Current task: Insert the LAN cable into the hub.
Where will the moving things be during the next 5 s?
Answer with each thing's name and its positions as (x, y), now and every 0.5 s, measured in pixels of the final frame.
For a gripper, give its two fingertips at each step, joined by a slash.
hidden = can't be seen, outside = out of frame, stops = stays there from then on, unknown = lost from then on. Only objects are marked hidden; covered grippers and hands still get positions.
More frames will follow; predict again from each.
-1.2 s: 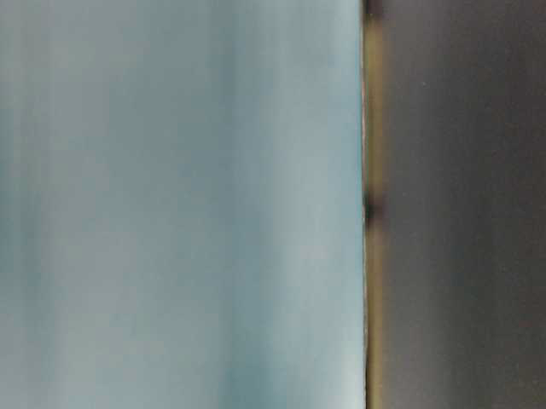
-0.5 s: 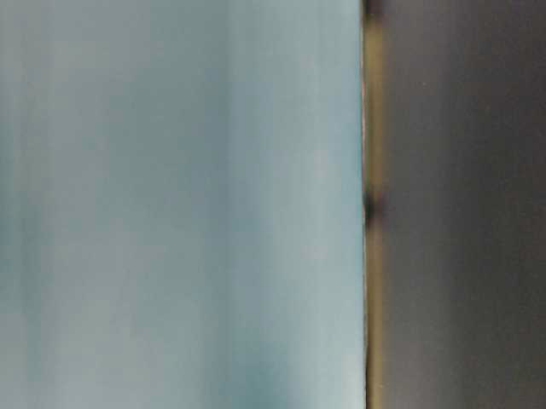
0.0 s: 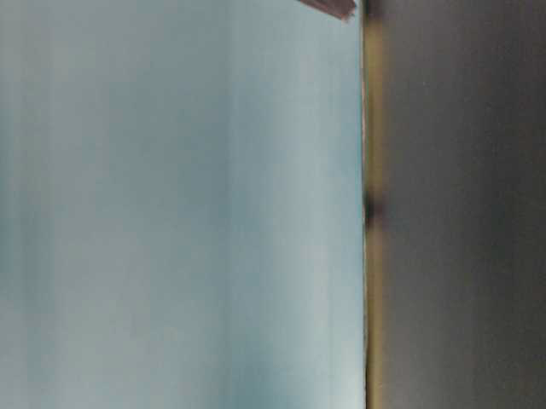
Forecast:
blue LAN cable: hidden hidden hidden hidden hidden hidden hidden hidden (535, 142) (525, 132) (527, 138)
grey network hub: hidden hidden hidden hidden hidden (531, 321) (528, 325) (526, 330) (519, 330) (514, 325) (523, 324)
left gripper: outside outside (540, 356)/(544, 375) (544, 328)/(544, 350) (533, 324)/(544, 340) (521, 325)/(544, 335) (517, 320)/(544, 331) (513, 316)/(543, 326) (506, 306)/(539, 317) (503, 294)/(538, 305) (512, 291)/(544, 299)
right gripper: (351, 14)/(377, 0) (391, 70)/(420, 46) (435, 63)/(466, 41) (437, 62)/(468, 39) (484, 80)/(512, 58) (523, 98)/(544, 79) (531, 110)/(544, 95) (538, 122)/(544, 112) (534, 150)/(543, 144) (518, 185)/(536, 182) (521, 187)/(538, 185)

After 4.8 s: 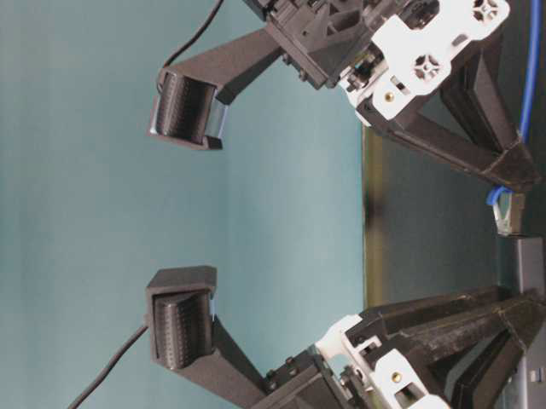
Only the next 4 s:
blue LAN cable: (522, 136) (535, 141) (531, 141) (535, 185) (535, 206) (532, 195) hidden hidden hidden
grey network hub: (521, 325) (526, 322) (532, 313) (536, 294) (537, 294) (535, 304) hidden hidden hidden
left gripper: (510, 292)/(544, 302) (514, 290)/(544, 295) (524, 290)/(544, 299) (536, 286)/(544, 299) (537, 285)/(544, 296) (532, 291)/(544, 301) (532, 303)/(544, 322) (391, 339)/(424, 369) outside
right gripper: (515, 187)/(533, 185) (529, 187)/(544, 185) (528, 194)/(544, 191) (540, 193)/(544, 189) (543, 189)/(544, 185) (539, 177)/(544, 174) (528, 162)/(544, 160) (404, 79)/(424, 58) outside

